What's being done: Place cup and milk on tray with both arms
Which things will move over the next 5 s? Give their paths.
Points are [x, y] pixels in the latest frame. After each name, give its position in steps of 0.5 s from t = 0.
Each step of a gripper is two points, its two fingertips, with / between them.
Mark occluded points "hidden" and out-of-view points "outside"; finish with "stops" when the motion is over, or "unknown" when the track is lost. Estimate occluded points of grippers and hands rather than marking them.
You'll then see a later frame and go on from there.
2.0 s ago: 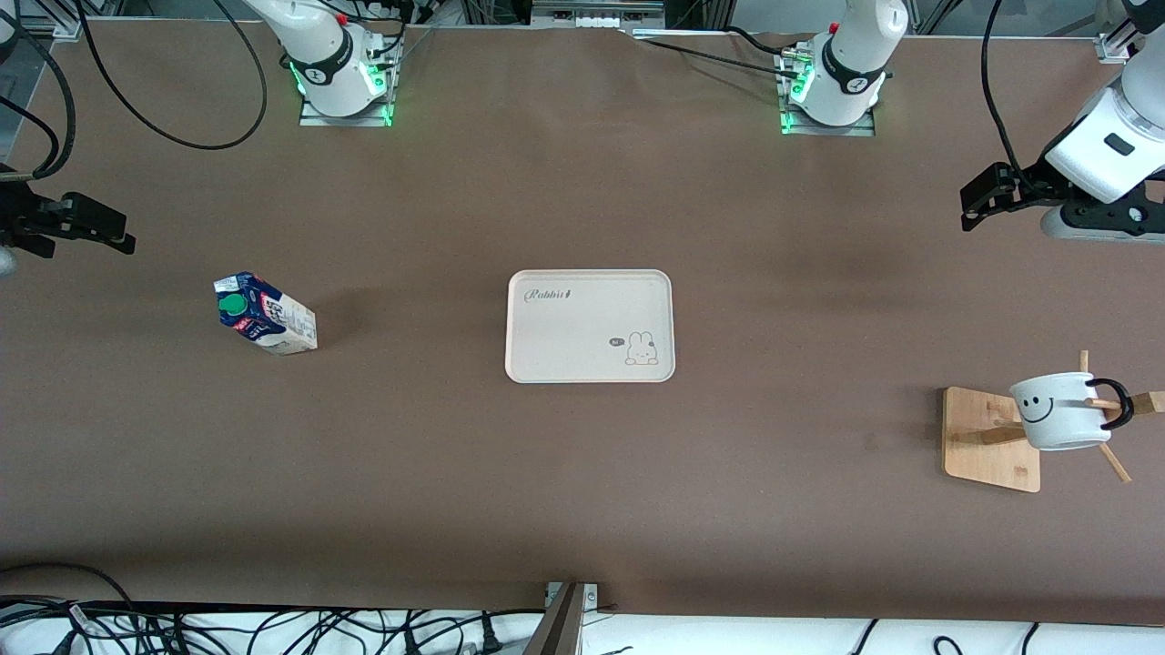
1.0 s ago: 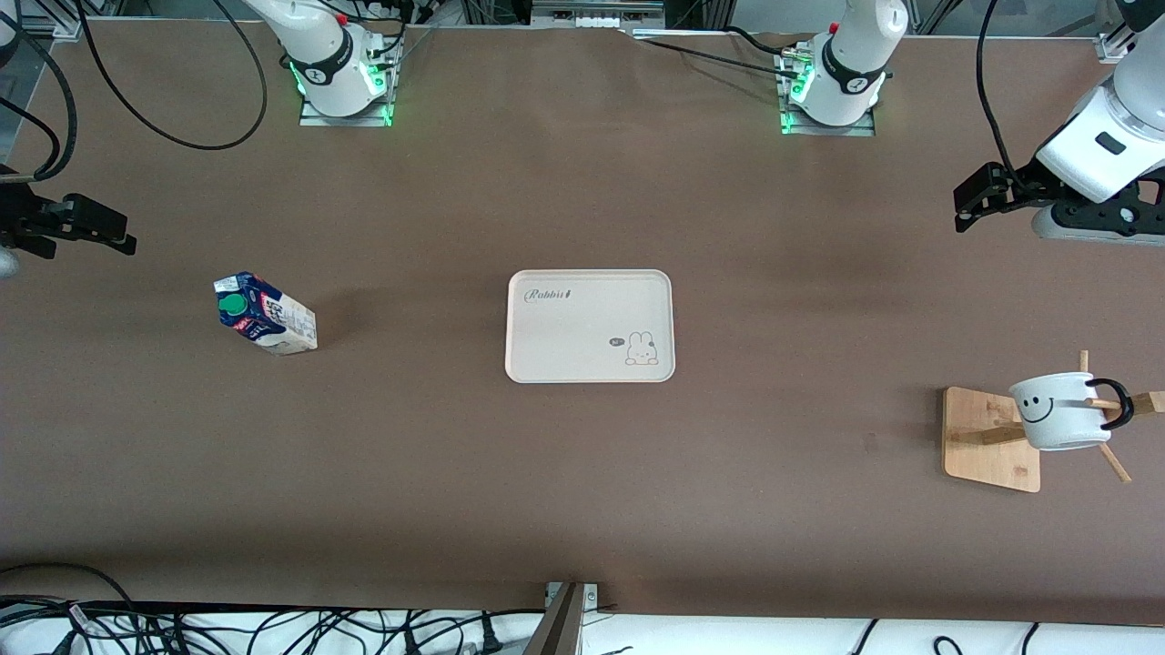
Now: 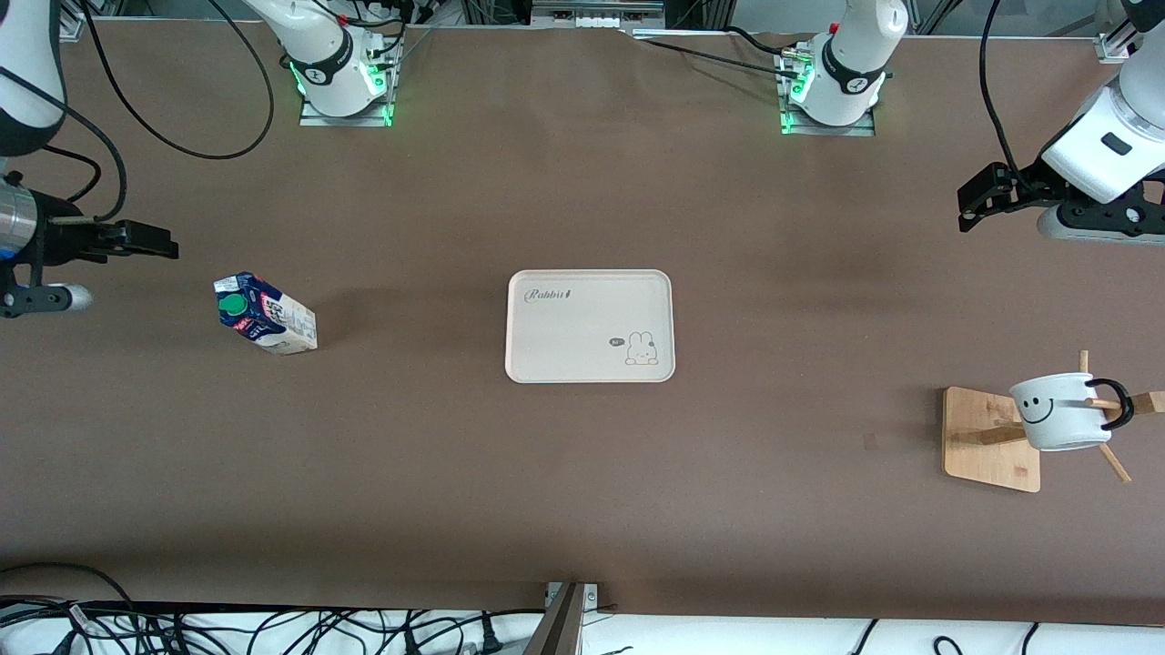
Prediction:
robot's right gripper: [109, 256]/[174, 252] [158, 293]/[218, 288] [185, 309]/[243, 302] [199, 313]/[254, 304] [202, 311]/[256, 301] [204, 315]/[258, 304] [213, 313]/[265, 302] [212, 305]/[263, 293] [210, 298]/[260, 286] [212, 296]/[260, 285] [224, 294]/[254, 286]

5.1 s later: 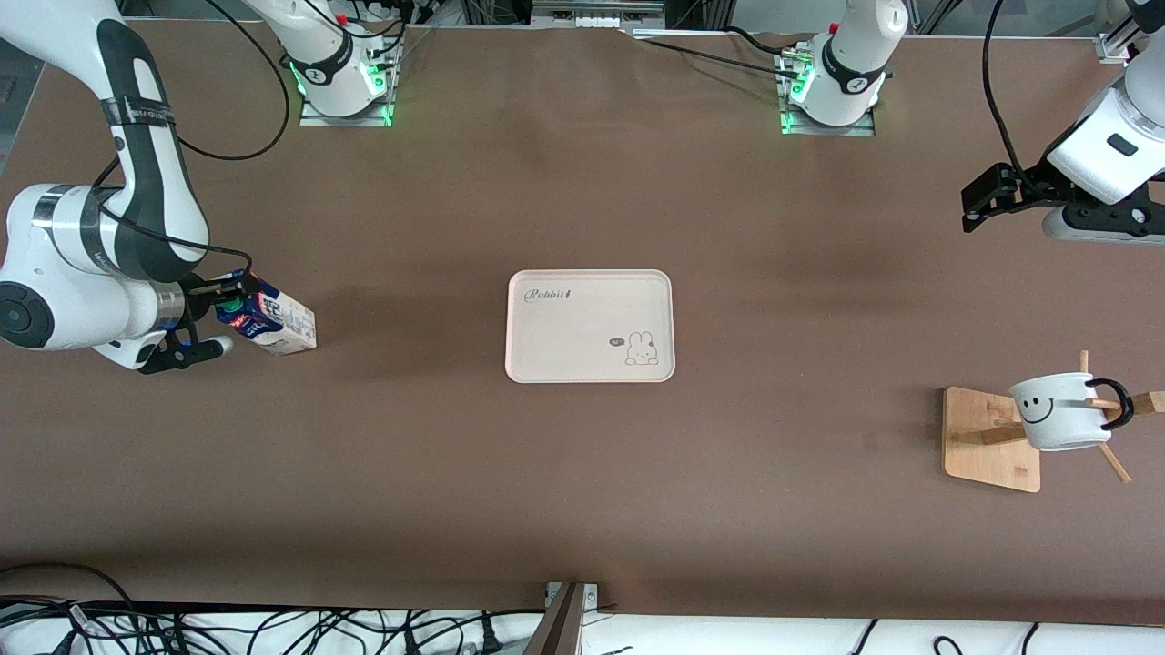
blue and white milk carton: [266, 313] [263, 302] [271, 280] [340, 282] [437, 291] [491, 306] [508, 306] [525, 306] stops
robot's left gripper: [967, 227]/[1043, 231] [967, 227]/[1043, 231] [967, 227]/[1043, 231] [965, 223]/[1040, 227] [967, 267]/[1036, 269] [1001, 332]/[1064, 327] [992, 342]/[1045, 332] [997, 362]/[1038, 351] [1008, 400]/[1034, 394] [1022, 402]/[1028, 401] [1020, 399]/[1022, 398]
robot's right gripper: [224, 294]/[254, 287] [215, 283]/[244, 275] [224, 256]/[251, 247] [294, 251]/[323, 242] [405, 249]/[435, 243] [460, 268]/[489, 266] [492, 268]/[520, 266] [506, 269]/[533, 263] [507, 272]/[533, 266] [510, 276]/[535, 272] [506, 280]/[544, 276]

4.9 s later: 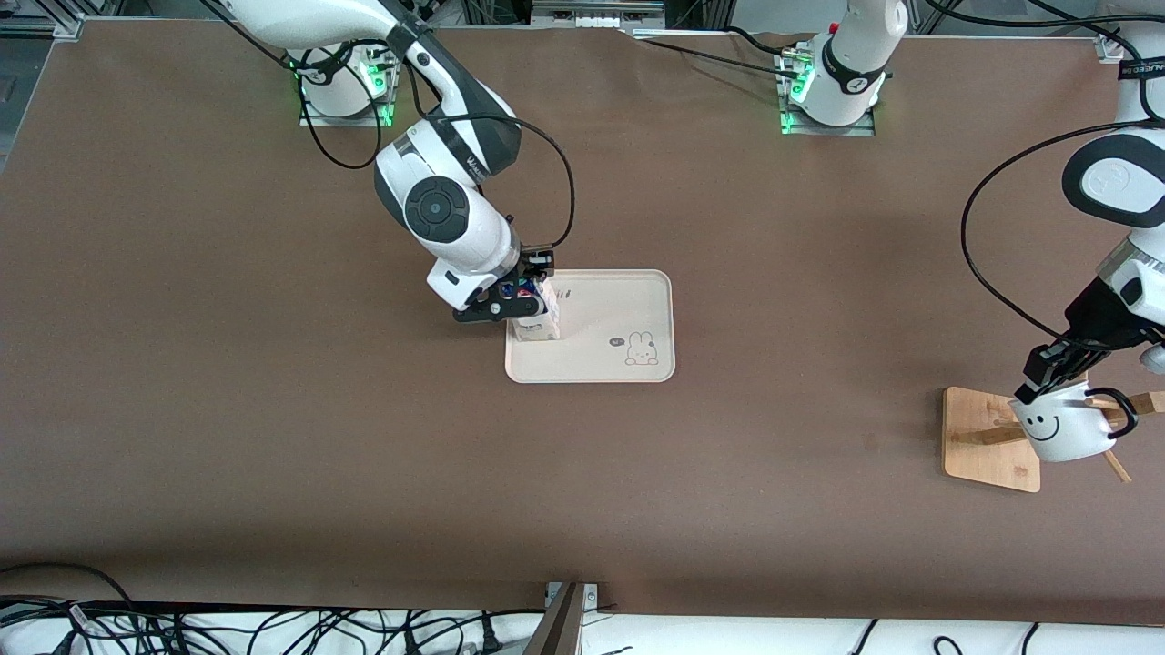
white smiley mug: [1067, 422] [1056, 408] [1044, 392] [967, 353] [871, 313] [748, 332] [681, 338] hidden hidden hidden [644, 300]
robot's left gripper: [1023, 402]/[1027, 401] [1011, 386]/[1013, 386] [1003, 356]/[1006, 356] [959, 303]/[962, 304] [858, 264]/[861, 265] [737, 291]/[740, 292] [671, 301]/[673, 301] [650, 269]/[653, 269] [620, 269]/[623, 268] [616, 281]/[633, 275] [622, 293]/[669, 276]
robot's right gripper: [509, 279]/[538, 275] [501, 280]/[553, 278] [458, 258]/[516, 259] [215, 274]/[276, 287] [114, 266]/[185, 282] [64, 274]/[135, 294] [65, 278]/[135, 296] [61, 280]/[131, 297] [42, 280]/[109, 300] [33, 272]/[101, 292] [22, 267]/[91, 287]

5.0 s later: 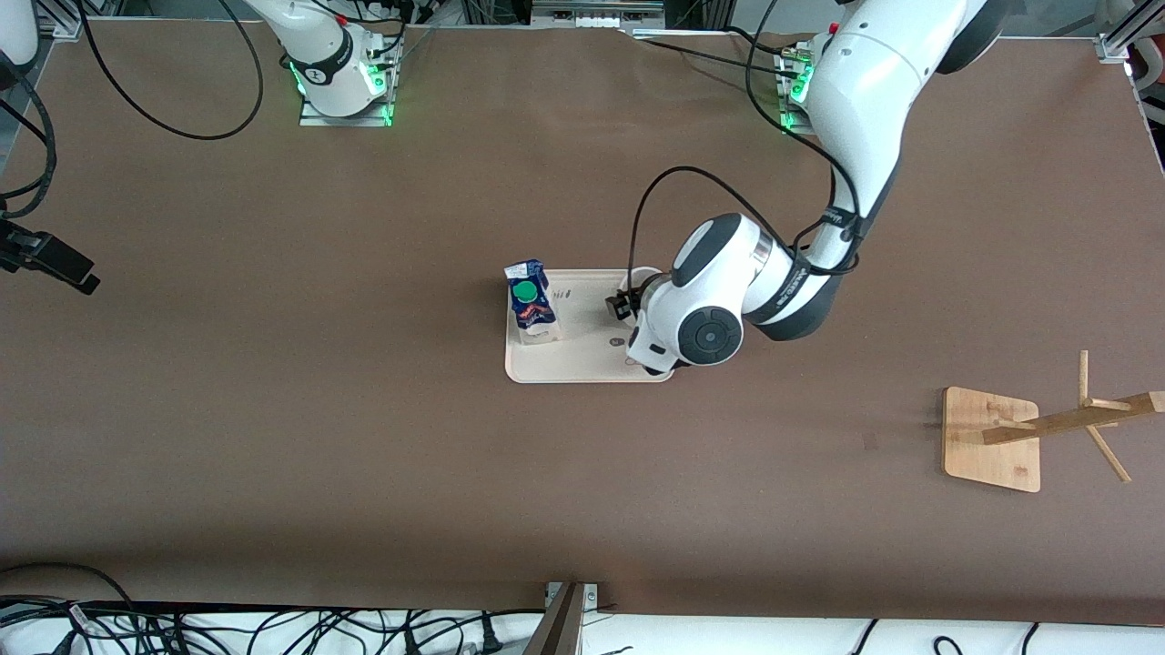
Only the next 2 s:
robot's left gripper: [621, 293]/[669, 276] [742, 297]/[802, 290] [889, 291]/[961, 298] [960, 251]/[1038, 252] [955, 237]/[1030, 239]
robot's right gripper: [22, 267]/[91, 287] [44, 268]/[109, 287] [62, 248]/[124, 267] [66, 218]/[133, 235] [67, 223]/[134, 240]

